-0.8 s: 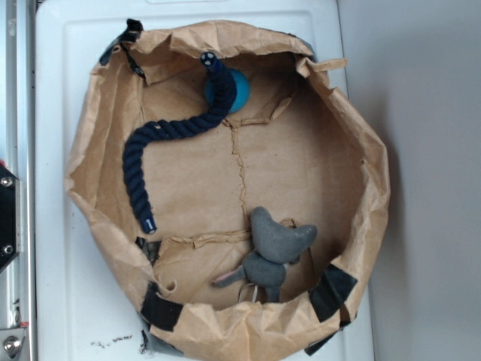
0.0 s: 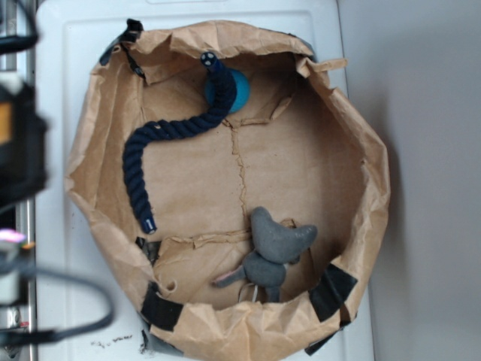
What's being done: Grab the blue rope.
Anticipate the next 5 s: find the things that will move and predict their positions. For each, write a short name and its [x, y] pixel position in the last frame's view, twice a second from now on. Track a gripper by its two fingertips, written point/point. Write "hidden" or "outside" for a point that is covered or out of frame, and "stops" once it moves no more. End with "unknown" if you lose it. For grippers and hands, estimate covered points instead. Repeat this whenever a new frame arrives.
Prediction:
dark blue rope: [173, 132] [173, 132] [173, 132] [180, 138] [188, 144] [191, 147] [191, 147] [191, 147] [191, 147] [191, 147] [188, 156]
gray plush animal: [272, 252] [272, 252] [272, 252] [277, 251] [282, 250] [283, 250] [281, 249] stops
light blue ball: [228, 91] [228, 91] [228, 91] [239, 108] [250, 124] [247, 124] [236, 111] [224, 99] [216, 90] stops
black robot gripper: outside [146, 180]/[146, 124] [148, 179]/[148, 123] [204, 188]/[202, 135] [260, 198]/[256, 147] [261, 197]/[256, 148] [225, 190]/[220, 142] [190, 183]/[184, 136] [174, 175]/[167, 131] [182, 171]/[174, 129] [177, 162]/[174, 146]

